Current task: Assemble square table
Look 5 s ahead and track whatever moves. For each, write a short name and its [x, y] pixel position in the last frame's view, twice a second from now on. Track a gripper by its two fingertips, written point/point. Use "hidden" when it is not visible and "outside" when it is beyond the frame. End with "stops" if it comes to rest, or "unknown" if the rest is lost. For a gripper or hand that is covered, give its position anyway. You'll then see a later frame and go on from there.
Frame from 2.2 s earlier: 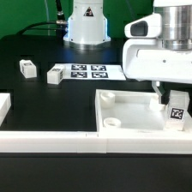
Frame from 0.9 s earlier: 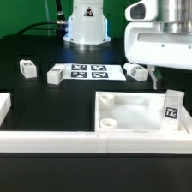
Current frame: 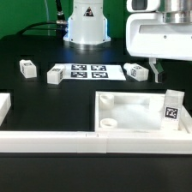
gripper: [166, 82]/outside [172, 72]/outside [169, 76]/outside [162, 77]/[190, 75] [161, 79]/[185, 74] [150, 74]/[172, 69] [137, 69]/[159, 66] [136, 70]/[157, 67] [133, 72]/[154, 69] [135, 73]/[155, 70] [137, 73]/[150, 71]

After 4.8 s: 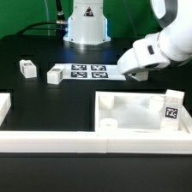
white table leg: [137, 72] [138, 72] [140, 65] [137, 56] [131, 48] [127, 40] [129, 39] [131, 37] [124, 39] [123, 39] [117, 53]
gripper: [134, 74]/[153, 70] [139, 73]/[148, 71] [139, 70]/[148, 69] [132, 43]/[143, 42] [129, 38]/[141, 36] [122, 37]/[135, 36] [127, 35]/[142, 32] [122, 26]/[139, 24] [119, 26]/[136, 24] [119, 26]/[136, 24] [108, 40]/[125, 40]

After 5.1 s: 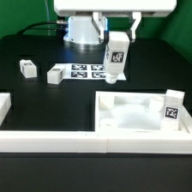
white table leg: [116, 56] [112, 61] [110, 63] [91, 68] [94, 80] [104, 93] [110, 100] [112, 103] [113, 105] stops
gripper: [108, 44]/[125, 44] [102, 44]/[120, 45] [104, 46]/[121, 47] [75, 54]/[92, 54] [99, 65]/[116, 64] [99, 79]/[116, 77] [100, 87]/[117, 85] [103, 94]/[120, 93] [104, 94]/[121, 94] [94, 95]/[130, 94] [95, 95]/[132, 94]

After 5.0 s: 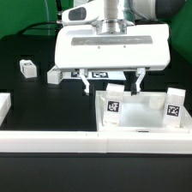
white table leg: [113, 106] [114, 106] [114, 106] [114, 106] [112, 105] [108, 105] [108, 105] [113, 106] stops
gripper: [95, 95]/[132, 94] [105, 97]/[141, 93] [105, 97]/[141, 94] [97, 98]/[131, 99] [98, 99]/[125, 100] [106, 98]/[119, 100] [112, 98]/[117, 103] [123, 100]/[123, 106] [115, 96]/[135, 106] [96, 100]/[131, 103] [106, 100]/[124, 103]

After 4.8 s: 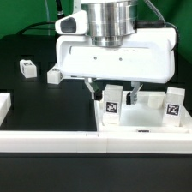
white table leg: [174, 107] [174, 108] [176, 110] stops
white table leg: [113, 106] [112, 107] [115, 108] stops
gripper: [101, 100]/[128, 103] [109, 100]/[120, 104] [117, 100]/[118, 105] [108, 99]/[131, 106] [101, 102]/[138, 103] [107, 103]/[130, 103] [107, 102]/[120, 105] [112, 101]/[116, 106] [113, 99]/[127, 108] [106, 101]/[135, 107] [96, 105]/[133, 104]

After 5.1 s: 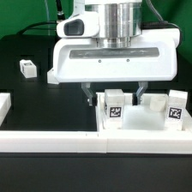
white table leg: [176, 110] [176, 109] [175, 106] [174, 107] [176, 110] [174, 110] stops
gripper: [97, 105]/[133, 104] [107, 104]/[122, 106] [110, 101]/[115, 106] [113, 99]/[115, 105] [120, 103]/[115, 109] [120, 102]/[112, 109] [129, 89]/[118, 101] [134, 84]/[125, 96] [146, 79]/[141, 90] [149, 72]/[146, 83] [137, 74]/[140, 86]

